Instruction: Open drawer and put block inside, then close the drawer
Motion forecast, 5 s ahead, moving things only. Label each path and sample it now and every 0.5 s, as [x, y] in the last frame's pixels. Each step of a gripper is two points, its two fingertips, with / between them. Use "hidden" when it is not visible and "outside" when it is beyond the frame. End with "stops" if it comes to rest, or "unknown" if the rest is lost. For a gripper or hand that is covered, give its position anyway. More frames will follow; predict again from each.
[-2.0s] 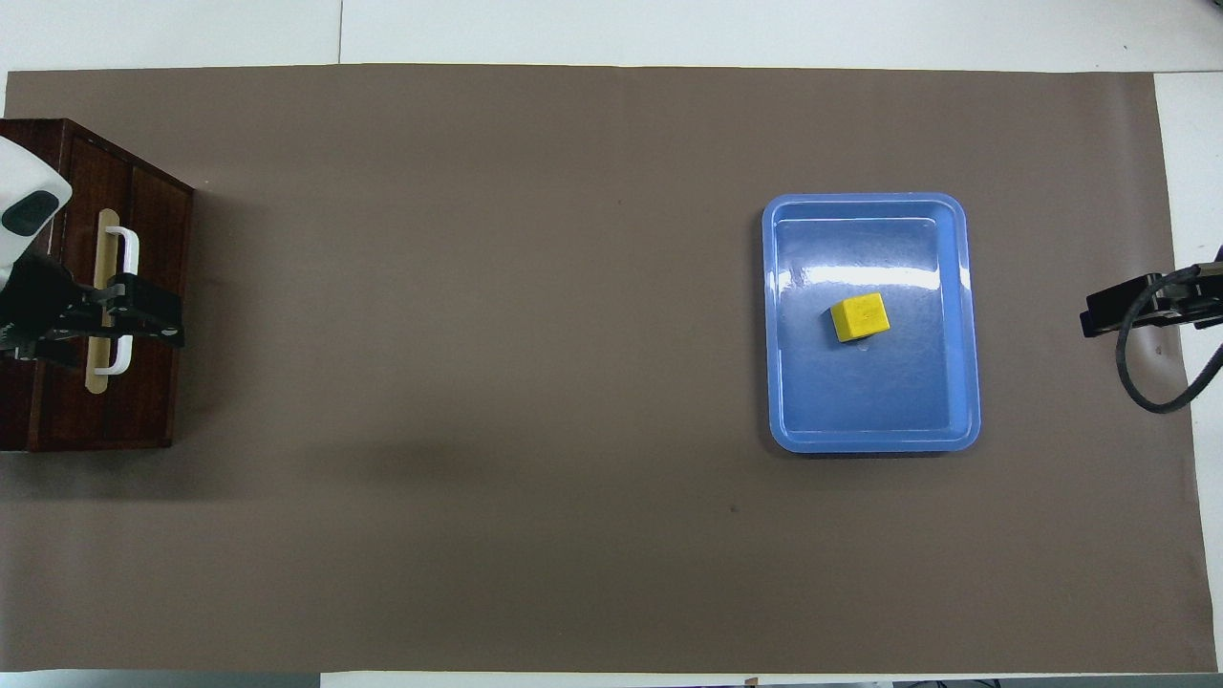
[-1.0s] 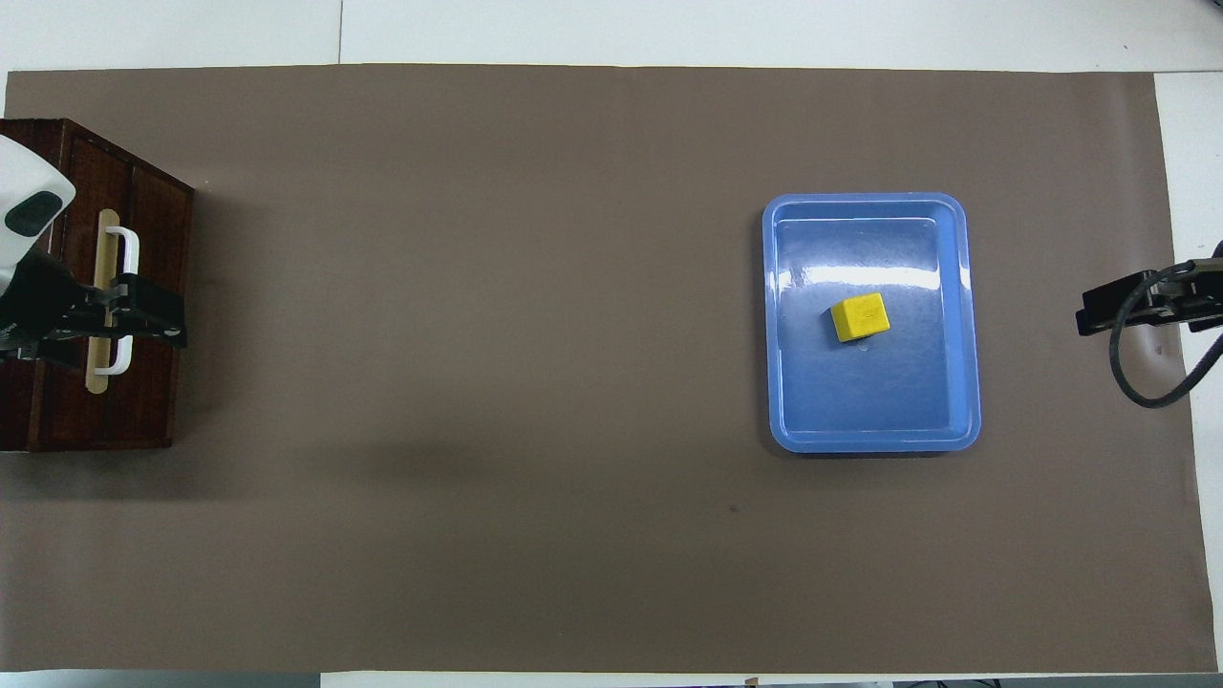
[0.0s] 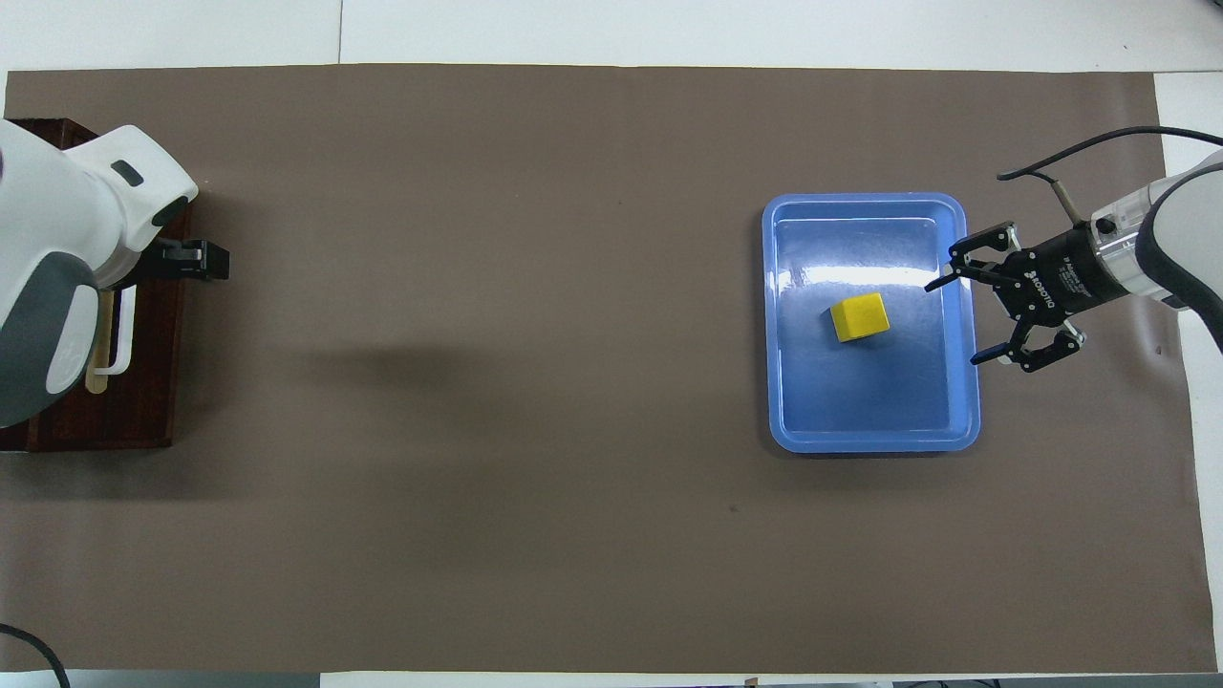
yellow block: [860, 317] [860, 317] [860, 317] [860, 317] [860, 317] [860, 317] [855, 296] [845, 257] [718, 226] [643, 227] [610, 233]
wooden drawer with white handle: [96, 298] [96, 298] [96, 298] [122, 294] [146, 294] stops
robot's left gripper: [204, 269]/[104, 266] [211, 274]/[121, 260] [209, 294]/[123, 275] [304, 287]/[224, 270] [344, 296]/[265, 280] [327, 256]/[234, 263] [413, 262]/[339, 312] [471, 270]/[415, 340] [468, 271]/[416, 342] [490, 246]/[469, 330] [544, 213]/[549, 297]
robot's right gripper: [972, 355]/[929, 289] [926, 345]/[897, 279] [907, 340]/[879, 276] [898, 327]/[873, 263] [881, 334]/[855, 271] [875, 333]/[852, 277] [868, 323]/[854, 287] [859, 278]/[846, 238] [723, 248]/[713, 202] [639, 248]/[634, 200] [604, 263]/[600, 215]

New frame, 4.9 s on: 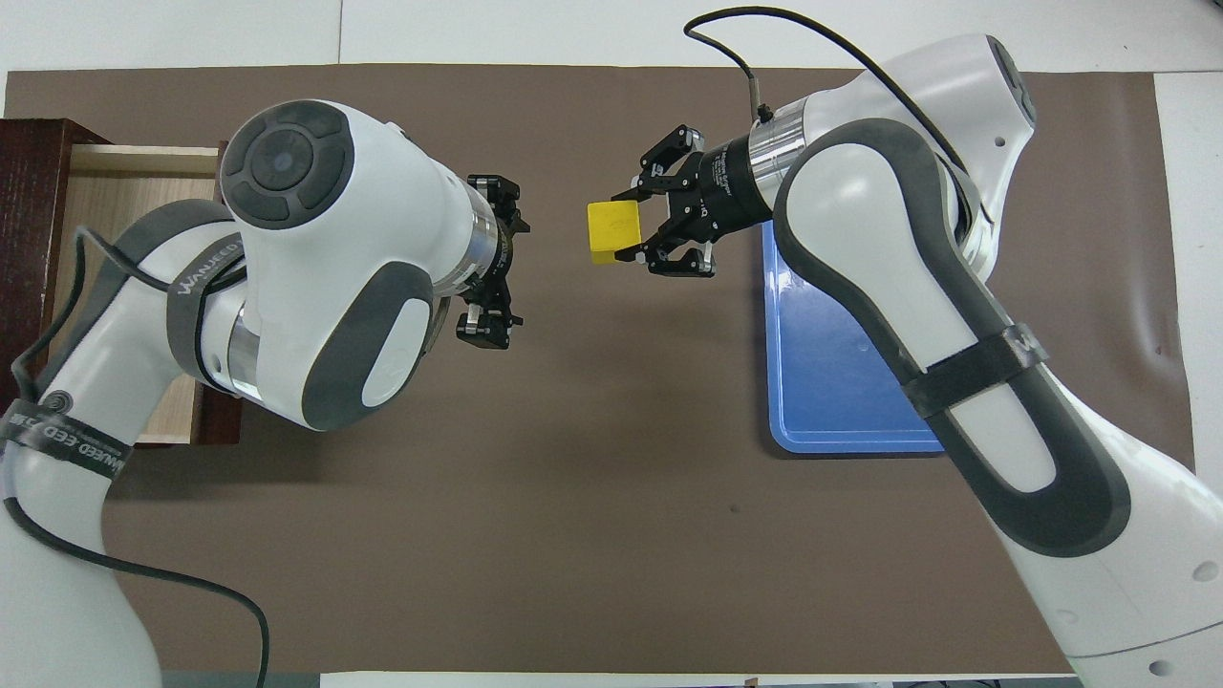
yellow block: [613, 231] [596, 239] [598, 237] [598, 237] [586, 233] [528, 225] [216, 197] [142, 239] [147, 312] hidden hidden
robot's left gripper: [535, 224]/[534, 308] [587, 205]/[595, 285] [583, 220]/[589, 297] [582, 226]/[588, 272] [580, 225]/[586, 270] [481, 205]/[484, 251] [204, 178]/[202, 228] [157, 255]/[156, 299] [139, 278]/[139, 340] [240, 233]/[242, 316] [234, 249]/[236, 327]
robot's right gripper: [610, 259]/[606, 211] [600, 265]/[596, 217] [601, 265]/[596, 217] [601, 266]/[596, 218] [605, 268]/[599, 211] [641, 260]/[637, 177] [836, 270]/[799, 189] [1000, 286]/[920, 245] [1147, 295]/[1043, 293] [1165, 340]/[1060, 344] [1190, 327]/[1080, 330]

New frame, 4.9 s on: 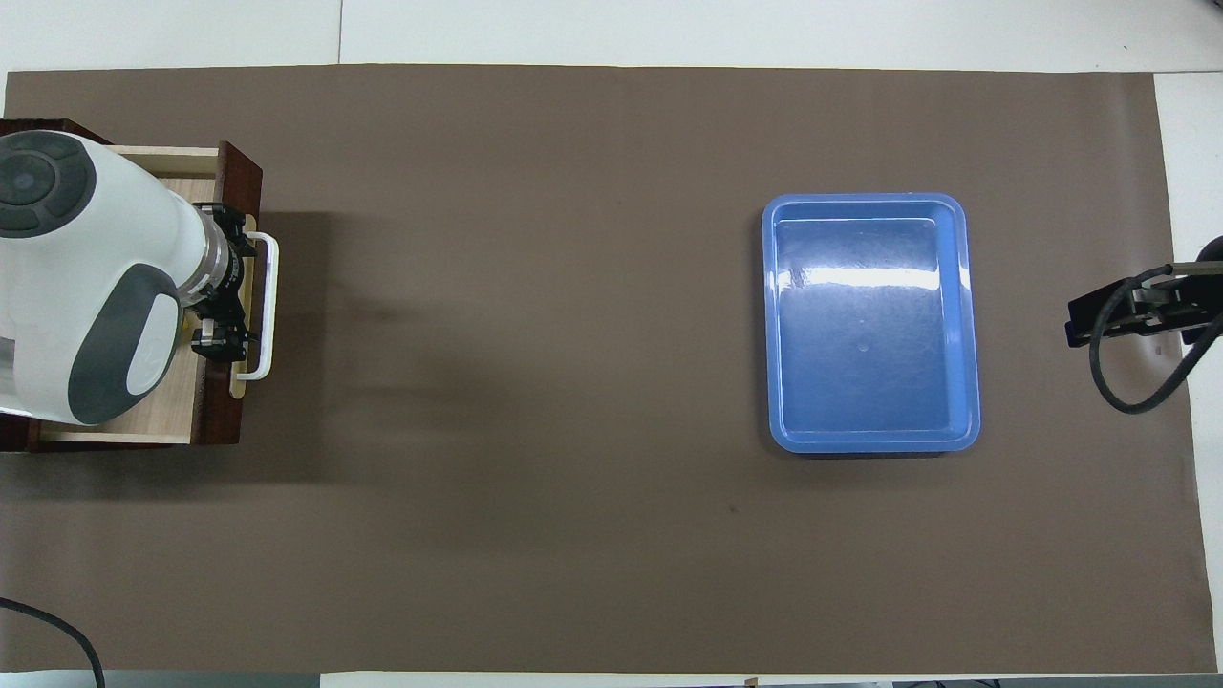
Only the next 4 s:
wooden drawer with white handle: [151, 294] [118, 297] [96, 298] stops
robot's left gripper: [247, 253]/[249, 331] [128, 238]/[122, 317] [96, 230]/[81, 309] [165, 226]/[123, 301] [192, 280]/[105, 323] [186, 316]/[88, 342] [188, 323]/[88, 343] [208, 327]/[107, 342] [168, 331]/[65, 345]

